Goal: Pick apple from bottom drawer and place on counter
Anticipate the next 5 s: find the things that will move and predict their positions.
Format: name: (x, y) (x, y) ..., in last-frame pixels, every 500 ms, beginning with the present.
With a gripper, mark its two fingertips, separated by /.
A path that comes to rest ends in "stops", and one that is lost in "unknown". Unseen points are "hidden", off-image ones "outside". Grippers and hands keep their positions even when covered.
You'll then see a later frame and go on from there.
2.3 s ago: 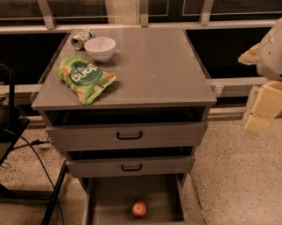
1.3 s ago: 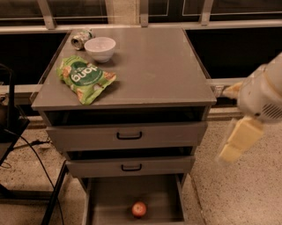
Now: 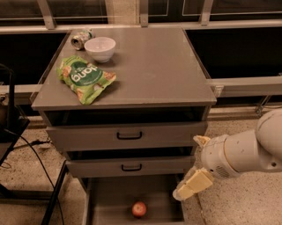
robot gripper with yellow fingers: (194, 138)/(176, 196) (184, 148)/(172, 209) (175, 160)/(165, 219) (168, 169)/(158, 223) (166, 173)/(156, 223) (163, 176)/(155, 223) (161, 177)/(154, 223) (160, 179)/(152, 223) (157, 183)/(149, 222) (152, 189)/(146, 217) (146, 191)/(140, 221)

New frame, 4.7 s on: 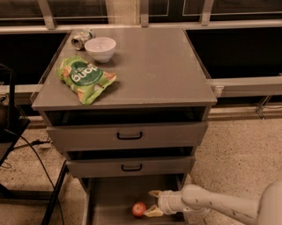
robot gripper with yellow fingers: (149, 193)/(145, 214) (145, 192)/(139, 223) (141, 195)/(135, 223) (137, 199)/(133, 221) (137, 198)/(133, 221) (137, 198)/(132, 221) (137, 196)/(131, 219) (136, 196)/(132, 219) (136, 197)/(133, 219) stops

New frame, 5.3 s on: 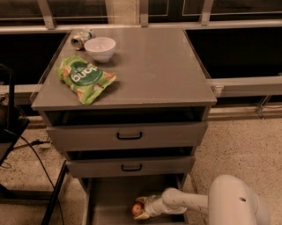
red apple: (139, 209) (139, 209) (138, 209) (138, 208) (139, 208) (141, 208) (141, 208) (139, 205) (136, 203) (135, 199) (134, 192)
robot gripper with yellow fingers: (136, 200)/(134, 218) (136, 200)/(134, 218) (135, 200)/(133, 218) (134, 198)/(133, 218) (135, 197)/(134, 219) (136, 197)/(136, 219) (137, 197)/(137, 219) (133, 194)/(134, 218) (130, 191)/(132, 217) (127, 186)/(130, 214) (126, 178)/(129, 207)

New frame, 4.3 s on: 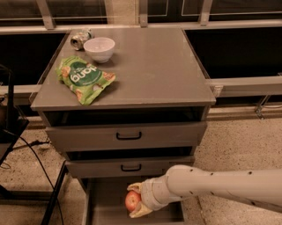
red apple: (135, 201) (134, 194) (133, 187) (135, 178) (141, 157) (143, 149) (147, 134) (153, 116) (157, 97) (158, 81) (156, 74)
robot gripper with yellow fingers: (128, 189)/(130, 216) (126, 181)/(130, 209) (125, 173)/(129, 203) (127, 164)/(130, 193) (135, 143)/(135, 172) (138, 135)/(135, 163) (143, 120)/(137, 147) (151, 101)/(141, 127) (156, 83)/(145, 105) (158, 69)/(146, 87) (156, 63)/(145, 77)

